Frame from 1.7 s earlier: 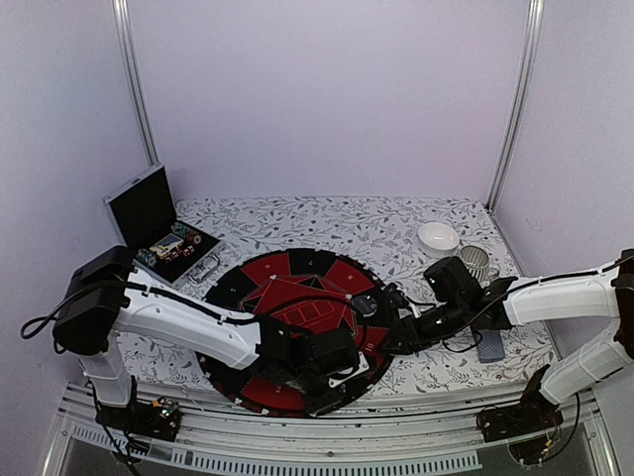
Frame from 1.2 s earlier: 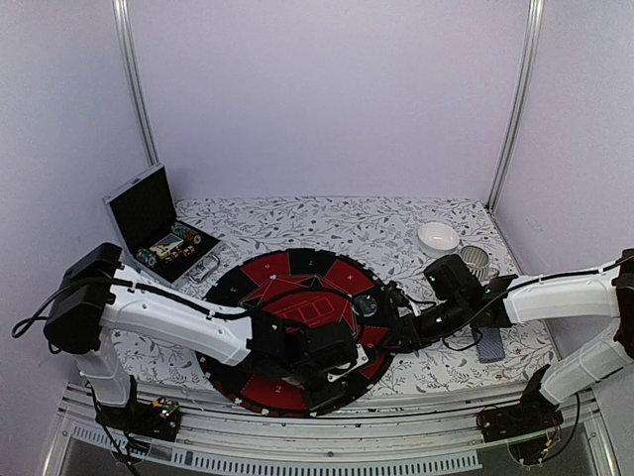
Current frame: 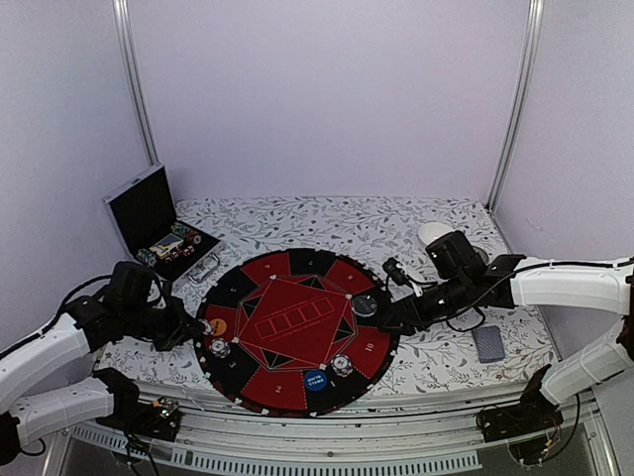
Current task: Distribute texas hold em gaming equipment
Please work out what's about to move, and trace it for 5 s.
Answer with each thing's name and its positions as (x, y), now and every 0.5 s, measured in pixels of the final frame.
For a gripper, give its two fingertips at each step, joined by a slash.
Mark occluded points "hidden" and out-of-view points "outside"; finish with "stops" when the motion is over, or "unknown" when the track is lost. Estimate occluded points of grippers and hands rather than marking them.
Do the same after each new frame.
blue and white poker chip: (205, 326) (213, 338) (216, 340) (217, 338) (217, 341) stops
robot's left gripper: (204, 328)/(204, 328) (211, 342)/(212, 342) (212, 342)/(212, 342) (214, 338)/(214, 338) (214, 340)/(215, 340) (212, 342)/(215, 340) (204, 348)/(215, 340) (190, 310)/(214, 298) (168, 237)/(205, 238) (159, 233)/(195, 242) (157, 236)/(193, 244)
robot's right gripper: (379, 328)/(391, 322) (379, 329)/(391, 323) (380, 330)/(392, 323) (380, 330)/(392, 324) (380, 331)/(393, 324) (380, 331)/(393, 324) (379, 328)/(392, 321) (377, 317)/(403, 303) (388, 249)/(421, 233) (385, 222)/(421, 208) (386, 217)/(422, 205)

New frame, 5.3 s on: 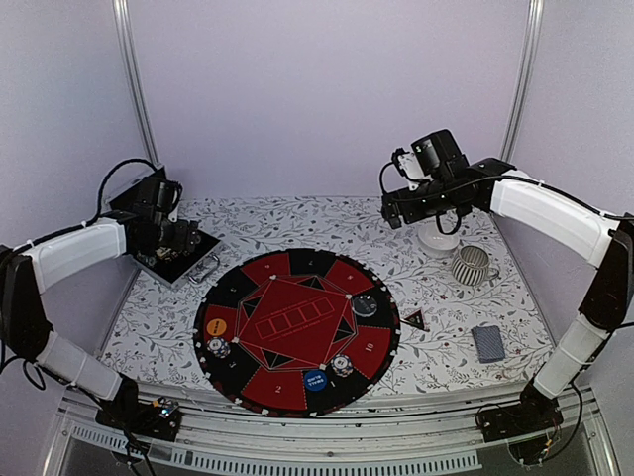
robot's left gripper: (154, 229)/(190, 235) (147, 226)/(183, 231) (144, 227)/(180, 232) (145, 229)/(179, 233) (181, 207)/(198, 209) (187, 231)/(202, 235) (188, 234)/(201, 238) (191, 236)/(203, 240) (190, 229)/(204, 235) (189, 235)/(201, 240) (191, 234)/(198, 237)
robot's right gripper: (384, 214)/(420, 202) (381, 216)/(418, 206) (381, 216)/(417, 207) (380, 216)/(417, 207) (382, 229)/(418, 217) (385, 232)/(420, 220) stops

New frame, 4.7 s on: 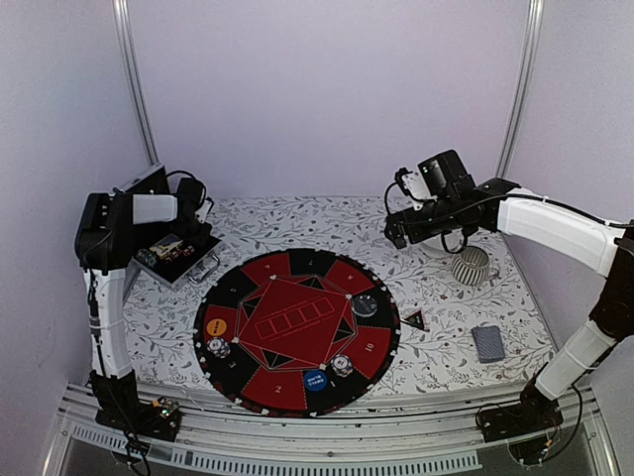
black and white poker chip: hidden hidden (259, 208) (285, 242) (286, 278) (279, 338) (273, 351) (260, 363) (261, 346) (278, 299) (287, 281)
robot's left gripper: (192, 237)/(199, 240) (187, 197)/(195, 198) (260, 211)/(265, 209) (285, 235)/(289, 231) (289, 270)/(294, 267) (279, 343)/(285, 339) (273, 353)/(279, 350) (256, 362)/(263, 361) (257, 354)/(264, 354) (284, 289)/(290, 286) (287, 279)/(293, 276)
robot's right gripper: (387, 233)/(421, 221) (384, 228)/(418, 216) (342, 214)/(365, 183) (296, 266)/(308, 222) (291, 273)/(303, 234) (317, 299)/(329, 263) (321, 306)/(333, 270) (321, 305)/(333, 269) (322, 306)/(335, 269) (289, 298)/(301, 264) (278, 289)/(290, 269)

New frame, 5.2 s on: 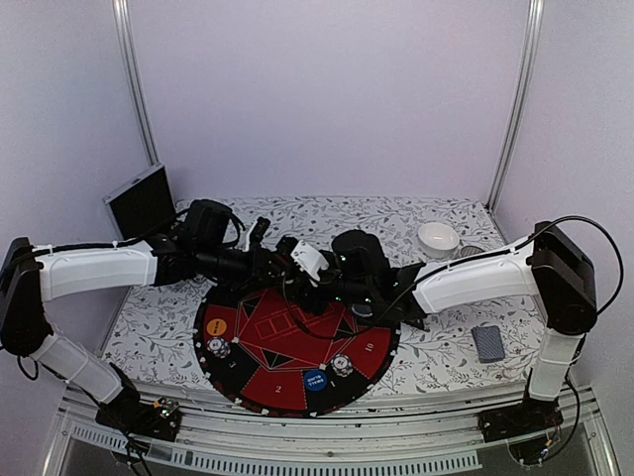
black and white poker chip: (287, 281) hidden hidden hidden hidden (314, 335) (315, 335) hidden hidden hidden hidden
robot's left gripper: (287, 280)/(293, 276) (288, 277)/(294, 273) (287, 282)/(293, 278) (288, 321)/(297, 315) (277, 326)/(291, 321) (266, 309)/(285, 308) (304, 300)/(329, 323) (310, 325)/(327, 347) (312, 332)/(323, 350) (315, 337)/(322, 349) (289, 327)/(298, 338)
robot's right gripper: (279, 288)/(290, 271) (276, 282)/(285, 267) (277, 288)/(286, 273) (295, 331)/(302, 318) (309, 346)/(315, 333) (306, 357)/(319, 324) (350, 279)/(369, 248) (377, 287)/(398, 260) stops

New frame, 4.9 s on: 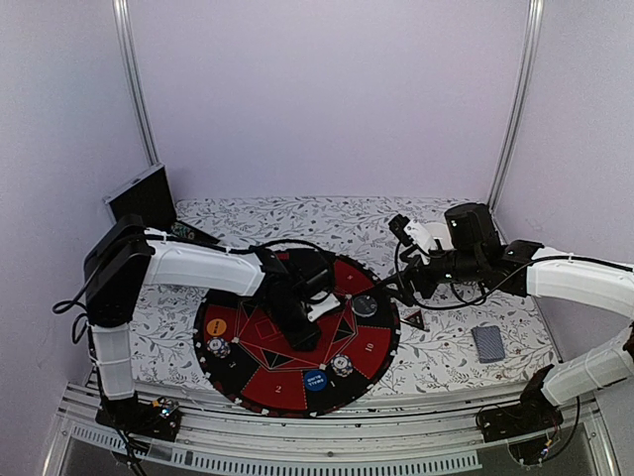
robot's left gripper: (302, 335)/(310, 346) (234, 311)/(246, 317) (197, 304)/(210, 308) (198, 308)/(212, 312) (190, 303)/(218, 310) (187, 216)/(223, 225) (160, 201)/(199, 206) (148, 195)/(188, 198) (142, 194)/(183, 197) (144, 202)/(184, 205) (144, 199)/(184, 201)
robot's right gripper: (378, 286)/(400, 259) (379, 286)/(401, 258) (380, 285)/(401, 257) (380, 285)/(401, 257) (381, 282)/(404, 254) (403, 236)/(434, 218) (417, 190)/(451, 185) (425, 178)/(459, 180) (438, 211)/(476, 212) (466, 259)/(502, 262) (466, 306)/(503, 317)

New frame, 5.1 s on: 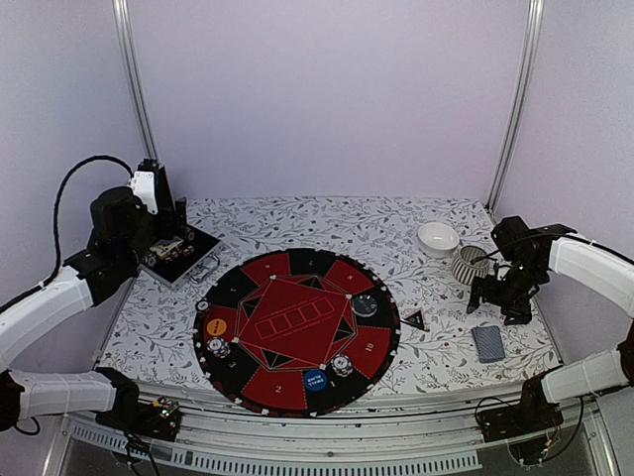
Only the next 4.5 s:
robot's right gripper: (469, 310)/(505, 322) (480, 315)/(515, 332) (486, 315)/(519, 335) (475, 313)/(510, 328) (474, 343)/(513, 348) (466, 350)/(505, 355) (459, 350)/(497, 356) (457, 349)/(495, 356) (457, 337)/(493, 349) (463, 333)/(498, 347)

